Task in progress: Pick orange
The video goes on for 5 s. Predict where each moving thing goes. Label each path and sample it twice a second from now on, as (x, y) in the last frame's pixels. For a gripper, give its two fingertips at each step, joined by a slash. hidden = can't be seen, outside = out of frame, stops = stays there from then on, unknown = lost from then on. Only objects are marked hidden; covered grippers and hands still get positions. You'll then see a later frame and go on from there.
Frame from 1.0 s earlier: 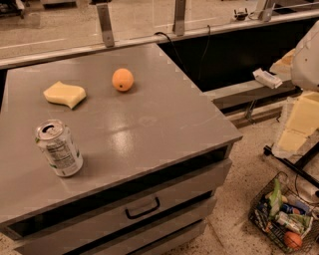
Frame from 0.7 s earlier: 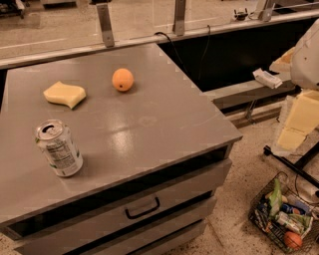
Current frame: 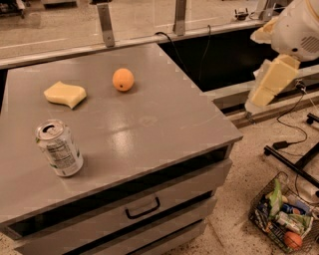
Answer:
robot gripper: (251, 109)/(252, 37) (221, 86)/(228, 24) (189, 82)/(199, 30) (173, 80)/(182, 30) (156, 77)/(165, 29) (142, 78)/(151, 31) (133, 86)/(142, 40) (124, 94)/(132, 48) (116, 98)/(125, 53) (111, 94)/(118, 61) (109, 90)/(113, 69)

